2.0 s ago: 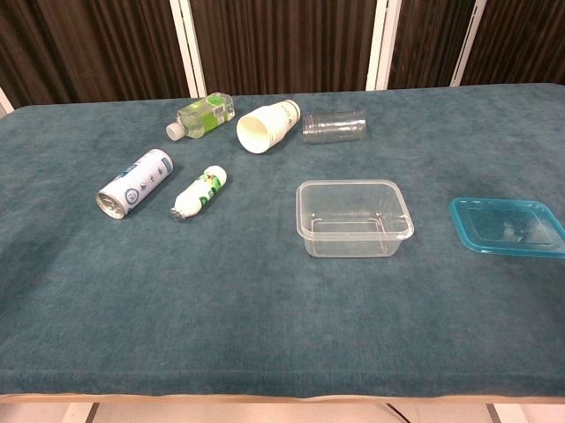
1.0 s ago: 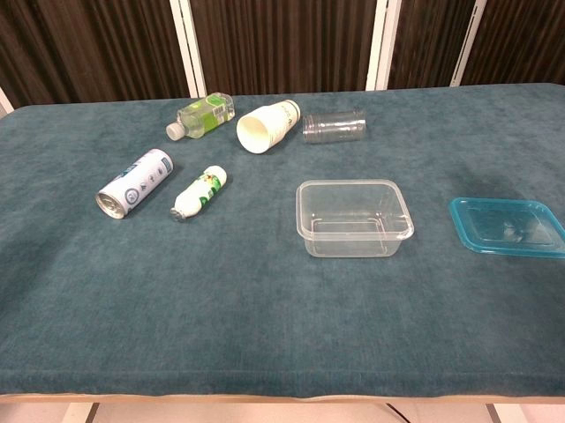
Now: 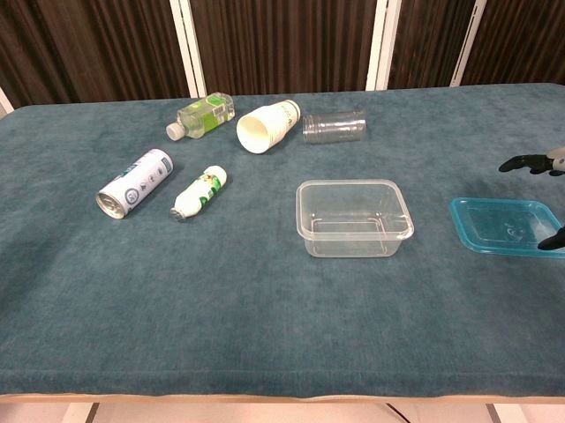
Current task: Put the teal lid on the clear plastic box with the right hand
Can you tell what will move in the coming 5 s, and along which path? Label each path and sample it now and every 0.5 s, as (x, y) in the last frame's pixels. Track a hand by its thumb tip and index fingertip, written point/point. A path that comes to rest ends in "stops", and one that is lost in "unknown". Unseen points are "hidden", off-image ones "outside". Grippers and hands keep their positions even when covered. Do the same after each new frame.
teal plastic lid: (509, 227) (509, 227) (510, 225) (513, 216) (520, 186) (495, 158) (425, 170) (386, 179) (366, 184) (359, 194) (350, 207)
right robot hand: (539, 247)/(500, 170) (526, 253)/(488, 178) (517, 255)/(482, 180) (515, 250)/(484, 176) (524, 224)/(495, 144) (504, 204)/(467, 110) (436, 214)/(395, 123) (396, 219)/(362, 130) (374, 223)/(346, 135) (367, 232)/(338, 145) (371, 228)/(343, 156)

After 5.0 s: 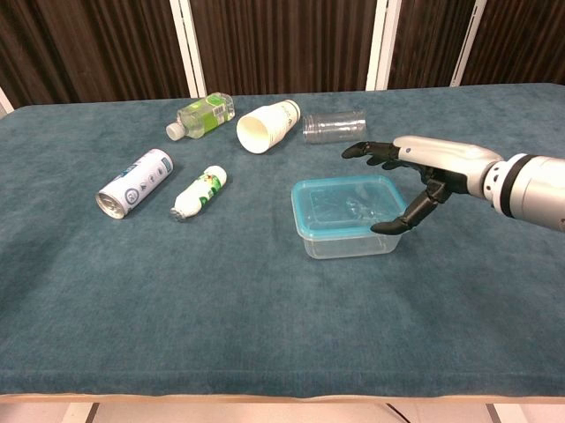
right robot hand: (371, 228)/(343, 156) (376, 224)/(339, 152) (361, 204)/(327, 148) (362, 218)/(328, 166) (364, 221)/(333, 175) (368, 208)/(336, 177) (365, 214)/(332, 171) (349, 211)/(313, 152) (319, 221)/(282, 164) (313, 229)/(279, 177) (315, 217)/(282, 182)

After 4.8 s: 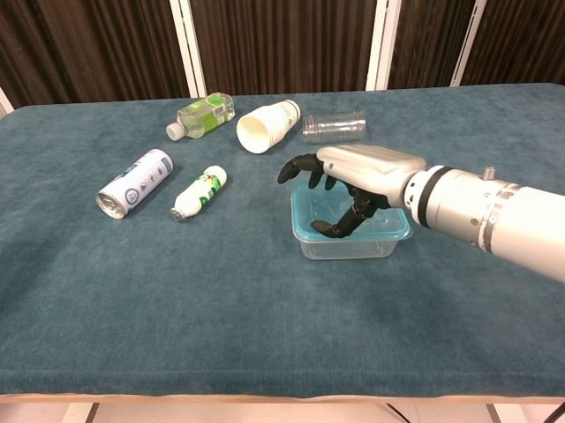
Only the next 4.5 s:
right robot hand: (312, 224)/(280, 182) (320, 207)/(286, 183) (324, 225)/(288, 175) (334, 239)/(288, 176) (334, 263)/(282, 199) (330, 282)/(277, 218) (328, 287)/(274, 223) (329, 287)/(276, 224) (342, 270)/(287, 199) (359, 244)/(301, 160)

